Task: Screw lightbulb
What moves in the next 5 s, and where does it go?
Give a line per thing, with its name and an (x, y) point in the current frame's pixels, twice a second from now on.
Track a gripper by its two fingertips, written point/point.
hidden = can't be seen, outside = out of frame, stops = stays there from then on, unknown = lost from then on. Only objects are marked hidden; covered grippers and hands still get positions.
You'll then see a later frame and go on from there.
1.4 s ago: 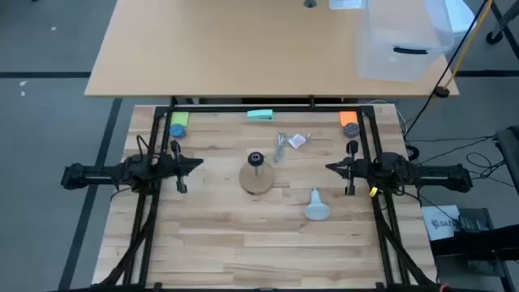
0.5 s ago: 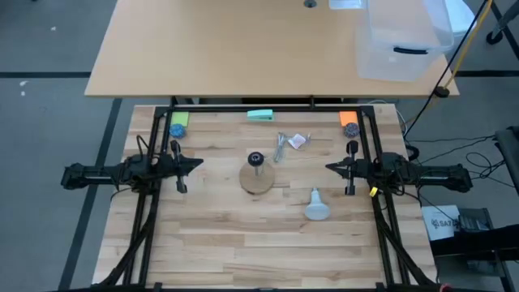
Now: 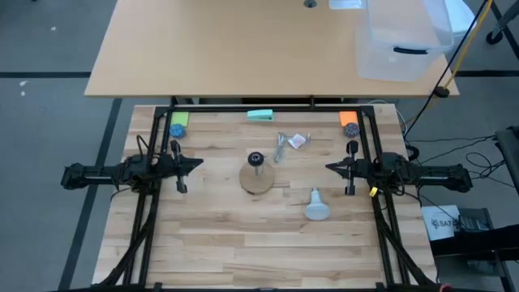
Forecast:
robot's left gripper: (203, 161)/(203, 161) (203, 161)/(203, 161) (201, 158)/(201, 158) (195, 151)/(195, 151) (203, 163)/(203, 163) (209, 178)/(209, 178) (215, 174)/(214, 181) (218, 177)/(217, 184) stops
robot's right gripper: (326, 166)/(326, 166) (331, 160)/(331, 160) (311, 155)/(311, 155) (296, 165)/(296, 164) (282, 188)/(284, 177) (269, 200)/(274, 183) (294, 207)/(304, 195) (296, 198)/(311, 191) (303, 200)/(318, 193) (300, 199)/(314, 192) (300, 196)/(316, 191)

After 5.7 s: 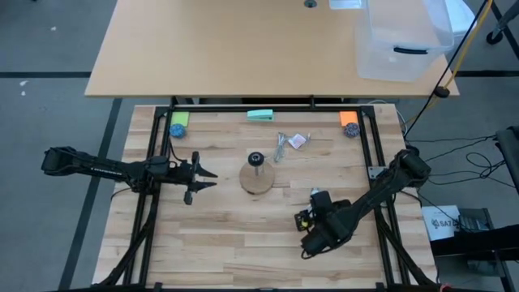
white lightbulb: (316, 207) (316, 207) (316, 207) (314, 207) (307, 205) (300, 201) (292, 193) (289, 181) (290, 169) (290, 163) (291, 162)
robot's right gripper: (307, 212)/(325, 207) (323, 223)/(338, 219) (329, 218)/(330, 218) (324, 204)/(324, 204) (305, 220)/(305, 220) (318, 220)/(318, 220) (298, 211)/(298, 211) (282, 204)/(282, 204) (291, 184)/(295, 178) (291, 172)/(299, 159) (287, 148)/(298, 134)

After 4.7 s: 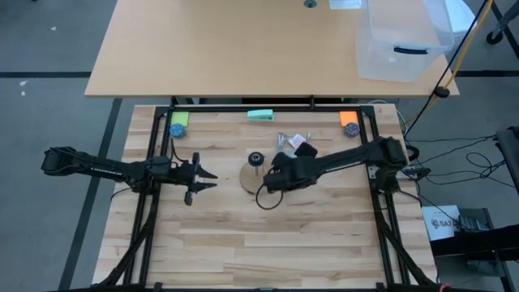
white lightbulb: (290, 161) (291, 163) (290, 165) (289, 171) (287, 177) (286, 180) (285, 180) (281, 179) (271, 178) (259, 177) (249, 163)
robot's right gripper: (287, 167)/(296, 155) (302, 135)/(315, 122) (305, 160)/(314, 148) (295, 179)/(303, 165) (289, 192)/(292, 175) (285, 194)/(287, 177) (284, 190)/(286, 178) (282, 188)/(284, 179) (278, 184)/(279, 175) (262, 186)/(263, 175) (247, 171)/(248, 159)

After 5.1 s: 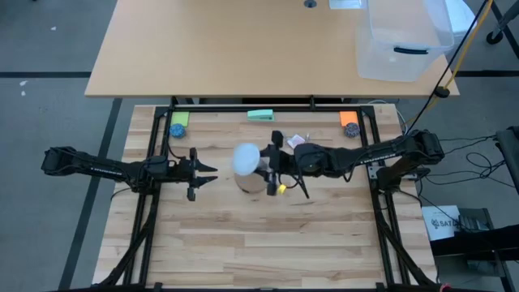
white lightbulb: (247, 160) (238, 151) (254, 143) (253, 142) (251, 144) stops
robot's left gripper: (218, 171)/(218, 177) (218, 172)/(218, 179) (218, 174)/(217, 181) (218, 172)/(217, 179) (218, 172)/(217, 179) (218, 172)/(217, 179) (218, 172)/(217, 179) (213, 167)/(213, 175) (212, 155)/(212, 155) (239, 144)/(239, 144) (246, 139)/(246, 139)
robot's right gripper: (245, 166)/(247, 155) (234, 157)/(236, 146) (246, 149)/(249, 139) (245, 149)/(248, 139) (242, 150)/(245, 140) (241, 150)/(244, 140) (239, 152)/(242, 142) stops

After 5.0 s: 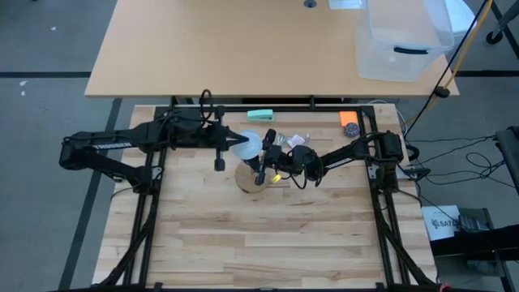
robot's left gripper: (246, 139)/(246, 139) (247, 142)/(247, 142) (247, 142)/(247, 142) (247, 142)/(247, 142) (247, 141)/(247, 141) (248, 141)/(248, 141) (256, 143)/(256, 143) (256, 143)/(256, 143) (256, 143)/(256, 143) (255, 140)/(255, 140) (254, 134)/(254, 134)
robot's right gripper: (239, 154)/(242, 144) (238, 158)/(241, 146) (243, 163)/(247, 146) (247, 165)/(253, 148) (249, 166)/(254, 149) (253, 169)/(260, 153) (256, 174)/(263, 159) (258, 175)/(262, 165) (266, 152)/(266, 152) stops

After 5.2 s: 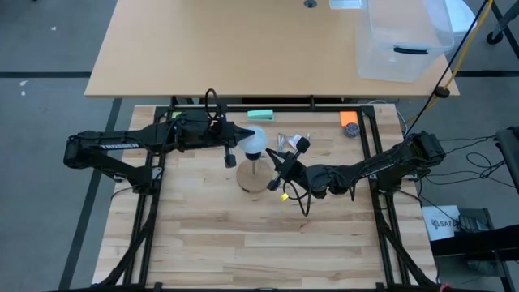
robot's right gripper: (266, 149)/(266, 149) (266, 149)/(266, 149) (266, 153)/(266, 153) (268, 136)/(268, 136) (265, 141)/(265, 141) (266, 148)/(266, 148) (274, 142)/(274, 142) (264, 146)/(264, 146) (264, 147)/(264, 147) (262, 149)/(262, 149) (258, 149)/(258, 149)

